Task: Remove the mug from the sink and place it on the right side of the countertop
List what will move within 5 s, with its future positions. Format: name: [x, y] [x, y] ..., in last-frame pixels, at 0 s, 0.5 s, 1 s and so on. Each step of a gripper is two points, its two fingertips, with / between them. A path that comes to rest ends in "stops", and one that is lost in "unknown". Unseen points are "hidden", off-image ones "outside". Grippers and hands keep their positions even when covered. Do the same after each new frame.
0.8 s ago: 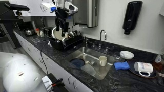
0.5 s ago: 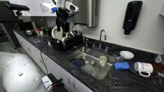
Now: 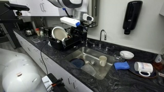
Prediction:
gripper: [82, 45]/[74, 41] [92, 50]/[84, 46] [94, 52]/[86, 48] [96, 53]/[88, 50] [100, 58]/[93, 55] [103, 60]/[96, 57] [105, 62]/[98, 59] [104, 62]/[98, 59] [103, 64]/[97, 61] [103, 65]/[98, 62] [102, 64]/[99, 63]

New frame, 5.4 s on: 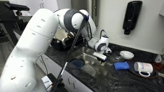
cream mug: [103, 61] [102, 61] [101, 61] [101, 60] [105, 60] [109, 60] [112, 65] [117, 70] [120, 74] [121, 75] [122, 75]
gripper: [101, 64]/[100, 63] [101, 62]/[99, 62] [98, 62]/[97, 61] [99, 62]/[98, 62] [100, 60]/[99, 59] [106, 60]/[104, 59] [108, 65]/[107, 64] [112, 71]/[110, 70] [115, 75]/[114, 74] [118, 79]/[113, 73] [109, 76]/[102, 67]

